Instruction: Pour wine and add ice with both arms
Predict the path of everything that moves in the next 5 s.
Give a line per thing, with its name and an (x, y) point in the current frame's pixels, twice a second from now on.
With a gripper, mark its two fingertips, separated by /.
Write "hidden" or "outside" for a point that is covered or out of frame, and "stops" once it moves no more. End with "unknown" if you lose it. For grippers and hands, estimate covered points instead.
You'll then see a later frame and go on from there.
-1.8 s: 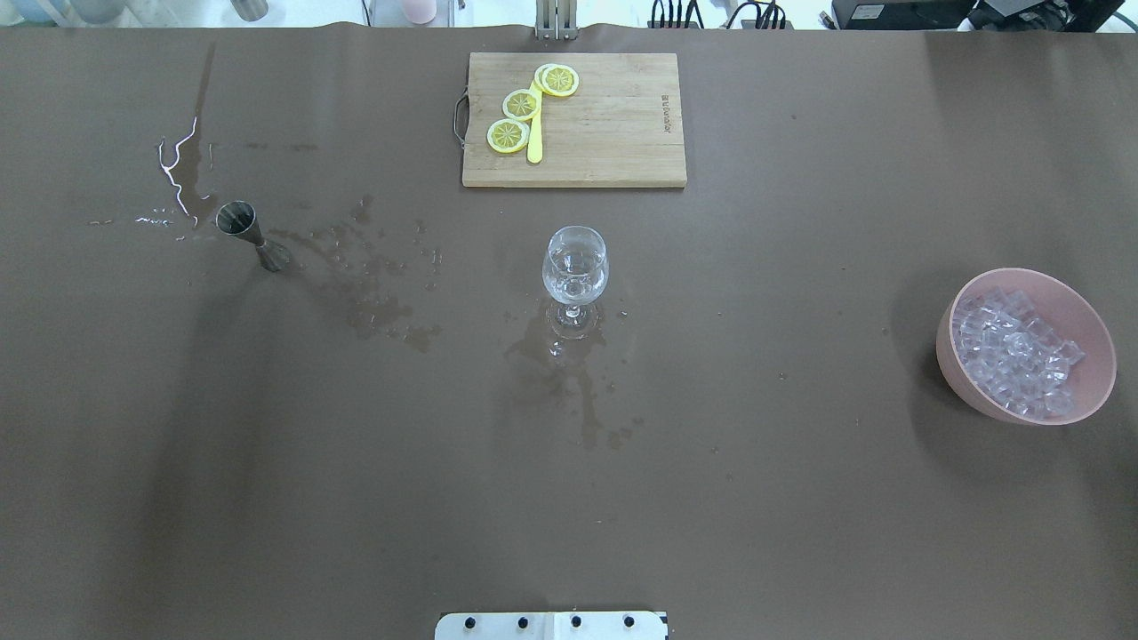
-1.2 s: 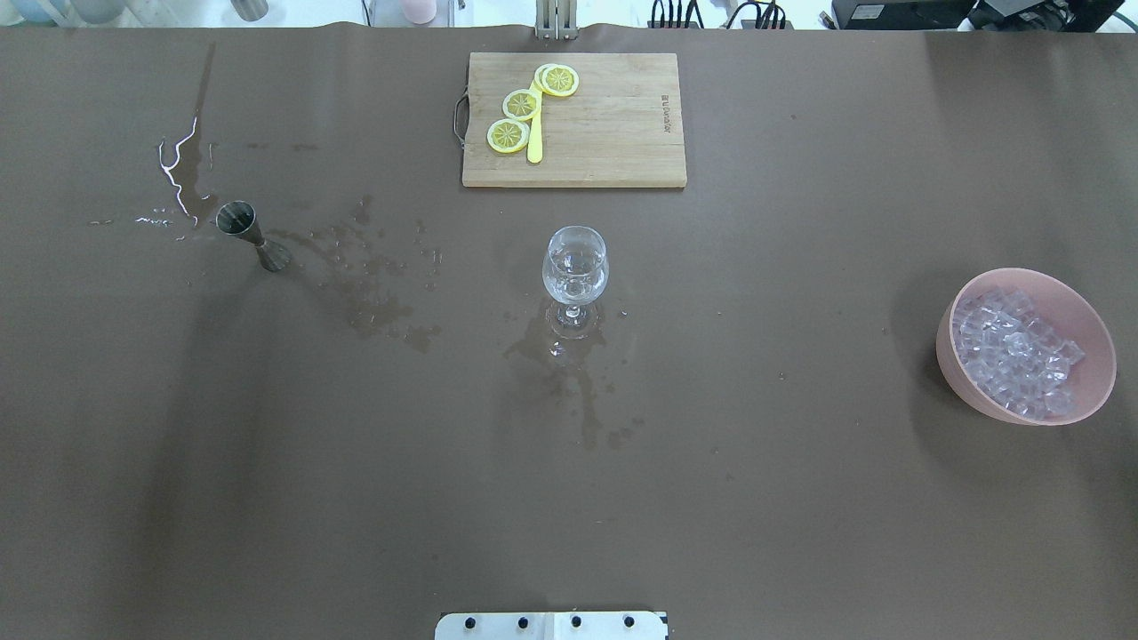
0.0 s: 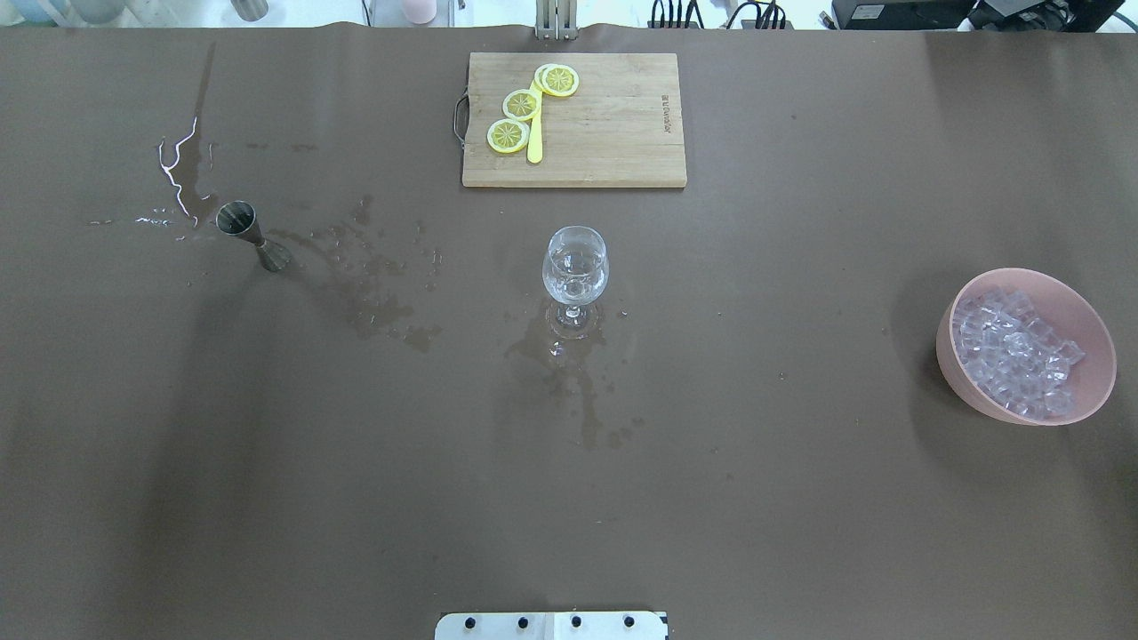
robot's left gripper: outside outside outside outside outside outside (52, 158)/(125, 166) (133, 202)/(208, 202) (138, 241)/(211, 239) (192, 262)/(262, 257) (197, 254)/(268, 248)

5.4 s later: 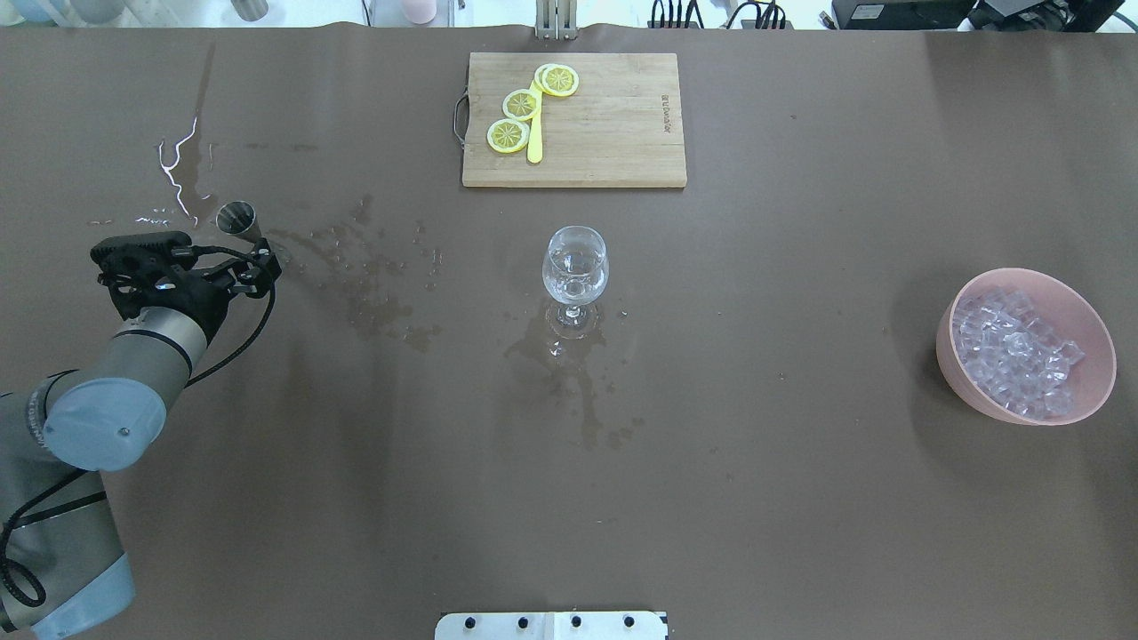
robot's left gripper: (197, 250)/(265, 244) (200, 251)/(267, 246) (218, 247)/(284, 241) (228, 249)/(293, 243) (230, 248)/(294, 243) (230, 246)/(292, 241) (241, 244)/(287, 240) (240, 242)/(288, 239) (238, 239)/(287, 236) (235, 232)/(283, 229) (239, 219)/(288, 216)

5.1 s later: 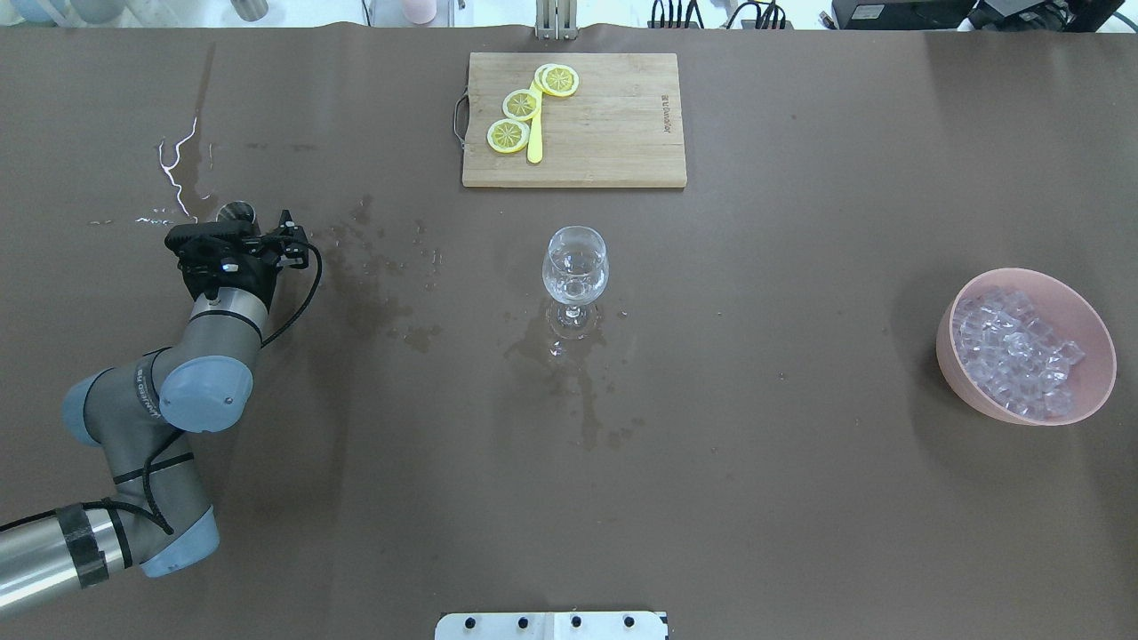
steel jigger: (253, 236) (253, 236) (253, 236) (253, 236) (253, 233) (254, 209) (275, 183) (312, 165) (353, 151) (390, 155) (441, 210)
robot's left gripper: (239, 219)/(287, 216) (239, 220)/(287, 217) (240, 225)/(288, 222) (240, 226)/(287, 223) (248, 224)/(281, 222) (262, 206)/(276, 206) (279, 179)/(295, 180) (319, 159)/(336, 163) (359, 147)/(376, 154) (389, 150)/(406, 157) (434, 206)/(451, 214)

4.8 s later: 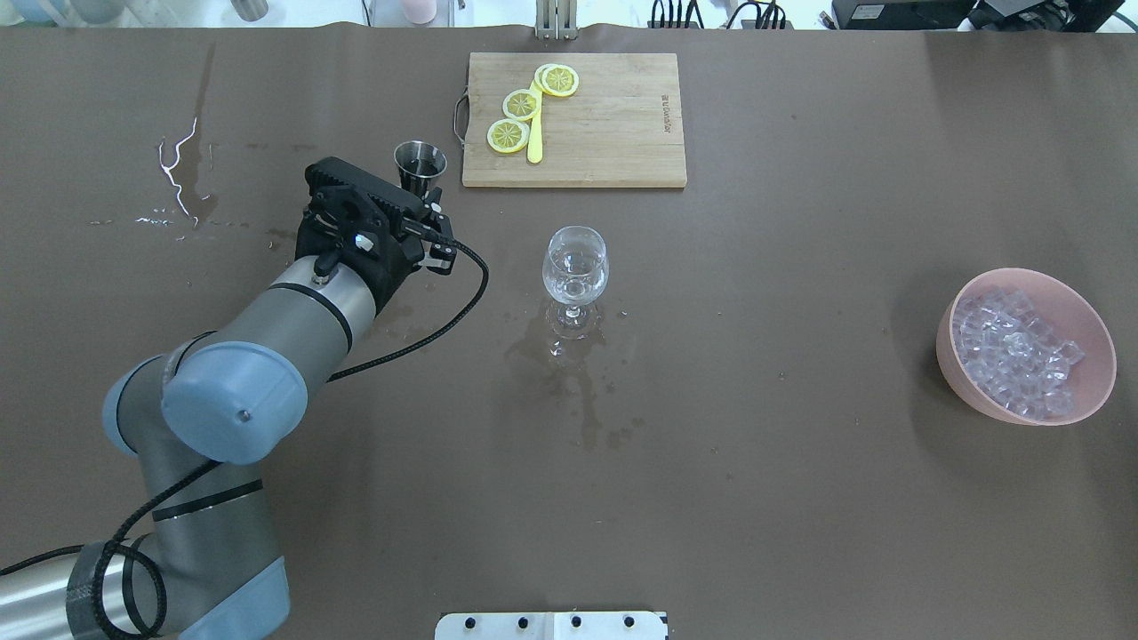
steel jigger: (423, 190) (472, 245) (501, 265) (527, 280) (534, 278) (539, 275) (544, 272) (549, 267) stops
robot's left gripper: (420, 184)/(436, 192) (462, 239)/(477, 247) (502, 265)/(517, 275) (512, 288)/(526, 298) (508, 282)/(522, 292) (508, 274)/(523, 284) (514, 279)/(528, 289) (506, 279)/(520, 290) (517, 269)/(532, 280) (508, 268)/(522, 279) (503, 267)/(517, 279)

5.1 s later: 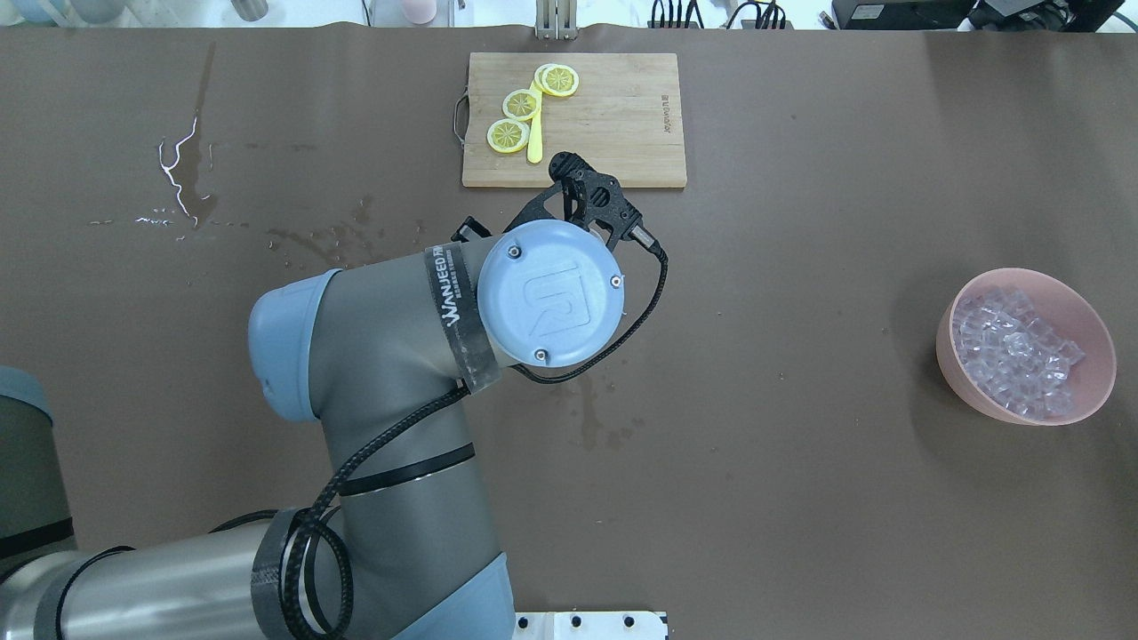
steel jigger: (555, 261) (559, 259) (562, 256) (564, 253) (566, 251) (567, 247) (544, 206) (486, 160) (419, 158) (357, 160) (319, 177)
robot's left gripper: (505, 266)/(518, 278) (506, 262)/(519, 275) (499, 259)/(512, 273) (505, 254)/(518, 268) (498, 247)/(510, 261) (502, 245)/(515, 259) (492, 215)/(507, 229) (453, 171)/(469, 183) (400, 155)/(417, 163) (369, 157)/(385, 161) (336, 173)/(350, 176)

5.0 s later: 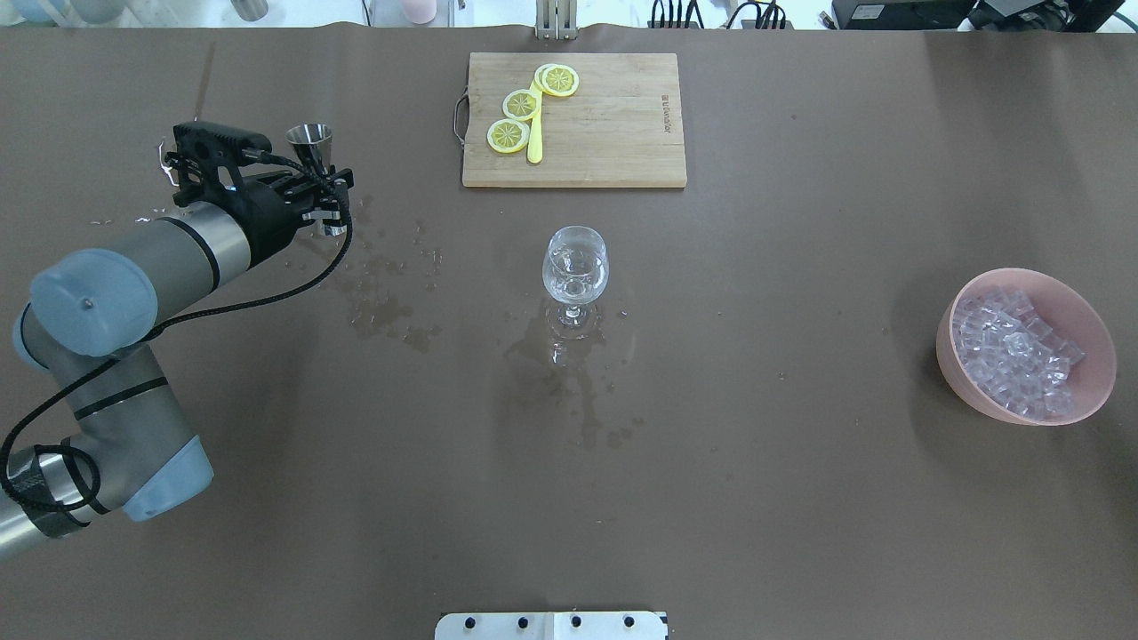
steel jigger: (320, 176) (314, 184) (319, 206) (324, 218) (325, 221) (319, 221) (313, 222) (303, 221) (297, 226) (299, 234) (301, 236)
robot's left gripper: (338, 173)/(352, 176) (326, 172)/(339, 175) (335, 202)/(348, 204) (337, 210)/(351, 212) (335, 213)/(349, 214) (330, 218)/(344, 218) (318, 213)/(333, 212) (307, 210)/(321, 209) (301, 214)/(316, 213) (303, 224)/(318, 223) (305, 226)/(320, 224)

